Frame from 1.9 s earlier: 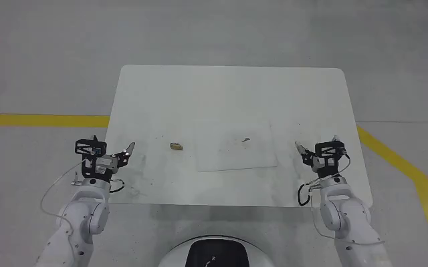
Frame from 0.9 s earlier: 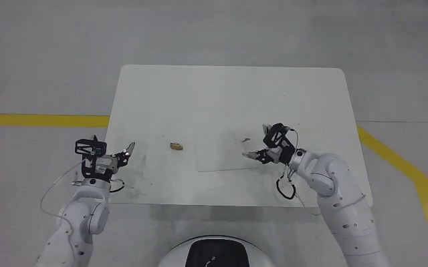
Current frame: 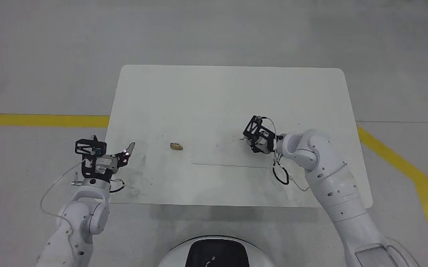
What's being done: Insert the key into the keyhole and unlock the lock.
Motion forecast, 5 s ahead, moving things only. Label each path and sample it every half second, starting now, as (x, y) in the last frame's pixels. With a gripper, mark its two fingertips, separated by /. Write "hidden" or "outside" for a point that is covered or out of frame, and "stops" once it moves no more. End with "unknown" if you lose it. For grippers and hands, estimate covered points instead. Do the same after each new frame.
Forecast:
small metal key: (244, 139) (251, 135) (253, 136) (237, 131) (222, 131) (210, 133) (200, 139) (196, 144) stops
left gripper: (94, 136)/(134, 142) (94, 136)/(134, 142) (94, 136)/(134, 142) (94, 136)/(134, 142) (121, 139)/(148, 147) (164, 144)/(171, 156) (186, 145)/(187, 154) (193, 142)/(194, 146) (196, 140)/(197, 142) stops
right gripper: (245, 140)/(247, 138) (252, 136)/(253, 133) (253, 137)/(255, 134) (238, 132)/(240, 130) (225, 132)/(226, 129) (213, 134)/(214, 131) (204, 140)/(205, 137) (201, 144)/(202, 142) stops

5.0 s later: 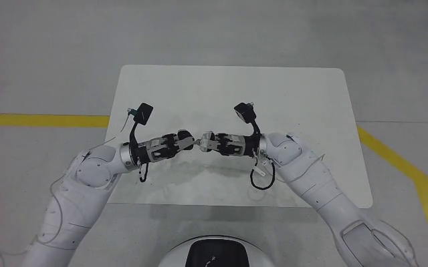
small metal key: (194, 142) (193, 144) (193, 147) (206, 138) (223, 126) (233, 119) stops
brass padlock: hidden hidden hidden hidden hidden (176, 146) (176, 146) (175, 145) (177, 144) (181, 143) (184, 142)
left gripper: (193, 140)/(195, 141) (193, 142)/(195, 144) (193, 144)/(195, 146) (184, 141)/(189, 149) (173, 136)/(182, 152) (168, 135)/(177, 153) (171, 138)/(178, 150) (175, 141)/(178, 146) (177, 141)/(179, 144) (180, 140)/(181, 142) (182, 139)/(183, 141)
right gripper: (199, 143)/(200, 140) (197, 148)/(198, 144) (195, 153)/(196, 148) (208, 143)/(209, 139) (224, 130)/(225, 127) (233, 122)/(235, 119) stops

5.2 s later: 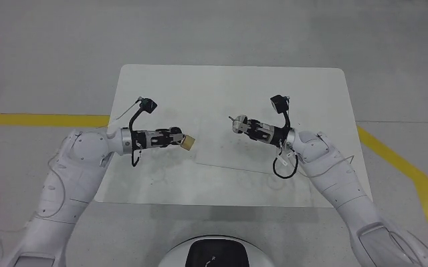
small metal key: (233, 119) (217, 129) (201, 133) (198, 123) (211, 109) (219, 99) (211, 102) (214, 104) (227, 100) (235, 100) (239, 101)
brass padlock: (185, 142) (192, 123) (197, 117) (198, 114) (199, 112) (204, 117) (202, 121) (196, 123) (188, 123) (187, 122) (191, 119)
left gripper: (183, 138)/(183, 140) (189, 121)/(189, 123) (193, 114)/(193, 116) (194, 115)/(195, 115) (195, 116)/(196, 115) (200, 119)/(200, 120) (199, 123)/(200, 125) (194, 121)/(195, 123) (188, 118)/(189, 120) (188, 116)/(189, 116) (192, 115)/(194, 113)
right gripper: (233, 122)/(235, 119) (217, 132)/(218, 129) (201, 136)/(203, 132) (199, 126)/(200, 123) (211, 112)/(213, 109) (219, 101)/(221, 99) (211, 105)/(213, 102) (213, 108)/(215, 105) (226, 104)/(229, 101) (234, 103)/(237, 100) (238, 105)/(241, 102)

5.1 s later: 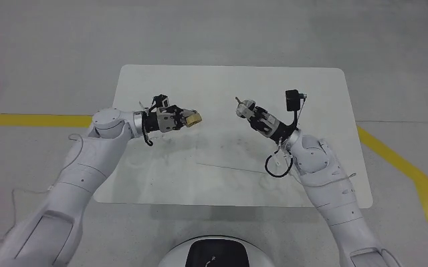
small metal key: (239, 101) (236, 104) (233, 113) (230, 122) (228, 130) (226, 139) stops
brass padlock: (192, 118) (195, 117) (198, 122) (202, 126) (210, 126) (217, 127) (219, 128) (220, 129) (221, 131) stops
left gripper: (193, 115)/(195, 113) (197, 113)/(199, 111) (199, 120)/(201, 117) (202, 125)/(203, 122) (209, 127)/(210, 123) (216, 129)/(217, 124) (216, 130)/(218, 125) (217, 131)/(218, 127) (218, 133)/(219, 128) stops
right gripper: (239, 105)/(241, 102) (235, 107)/(238, 104) (233, 116)/(234, 113) (230, 124)/(231, 121) (228, 132)/(229, 130) (225, 141)/(226, 139) stops

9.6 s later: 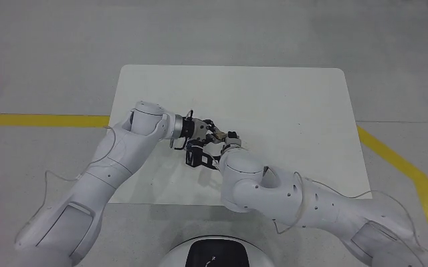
small metal key: (222, 137) (223, 137) (224, 136) (223, 135) (222, 136) (221, 133) (221, 129) (222, 114) stops
brass padlock: (219, 135) (220, 135) (220, 133) (219, 131) (218, 131) (217, 129) (216, 125) (215, 109) stops
left gripper: (217, 138)/(219, 132) (218, 138)/(219, 132) (217, 134)/(219, 129) (217, 132)/(219, 127) (216, 132)/(218, 127) (215, 130)/(217, 125) (214, 125)/(216, 121) (212, 108)/(213, 103) stops
right gripper: (222, 139)/(225, 137) (223, 139)/(226, 137) (222, 143)/(226, 140) (221, 148)/(225, 142) (219, 147)/(224, 140) (219, 145)/(223, 132) (221, 152)/(224, 127) (223, 143)/(236, 105) (221, 125)/(229, 105) (220, 121)/(223, 111) (219, 120)/(221, 114)

